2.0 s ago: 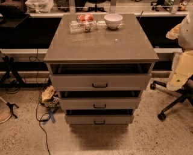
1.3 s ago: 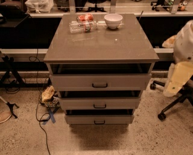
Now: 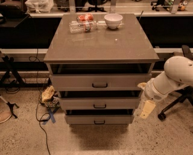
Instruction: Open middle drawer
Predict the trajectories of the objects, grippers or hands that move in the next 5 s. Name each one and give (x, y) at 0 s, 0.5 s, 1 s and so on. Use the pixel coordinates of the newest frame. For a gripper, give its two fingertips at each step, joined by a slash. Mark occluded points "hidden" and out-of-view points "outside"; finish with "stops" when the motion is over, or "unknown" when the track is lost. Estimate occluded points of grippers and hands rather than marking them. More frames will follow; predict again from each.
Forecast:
robot gripper: (138, 85)/(143, 117) (132, 90)/(137, 121) (127, 92)/(133, 123) (124, 93)/(130, 123) (122, 93)/(128, 123) (122, 91)/(127, 119) (122, 91)/(125, 117) (122, 92)/(124, 117) (123, 94)/(124, 116) (123, 96)/(123, 111) (123, 98)/(122, 108)

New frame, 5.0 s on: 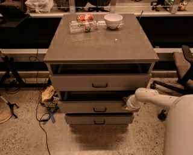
robot gripper: (123, 98)/(122, 108) (123, 98)/(122, 107) (123, 98)/(122, 108) (123, 97)/(123, 112) (123, 94)/(125, 120) (123, 96)/(128, 124) (122, 98)/(129, 125) (122, 98)/(128, 123) (121, 98)/(126, 121) (122, 99)/(124, 115) (123, 103)/(124, 114)

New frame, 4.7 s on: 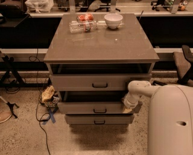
grey drawer with black handle: (100, 103) (100, 105) (100, 107) (100, 107) (100, 107) (100, 107) (100, 107) (100, 108) (100, 111) (100, 113) (100, 116)
robot gripper: (122, 100)/(124, 112) (123, 104)/(124, 115) (123, 106)/(125, 116) (124, 107)/(125, 118) (124, 107)/(126, 120) (123, 104)/(128, 125) (123, 104)/(130, 130) (124, 107)/(130, 132) (125, 112)/(129, 131) (126, 118)/(128, 130) (127, 124)/(129, 134)

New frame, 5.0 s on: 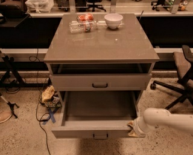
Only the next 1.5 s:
robot gripper: (127, 124)/(129, 134) (128, 128)/(129, 138) stops

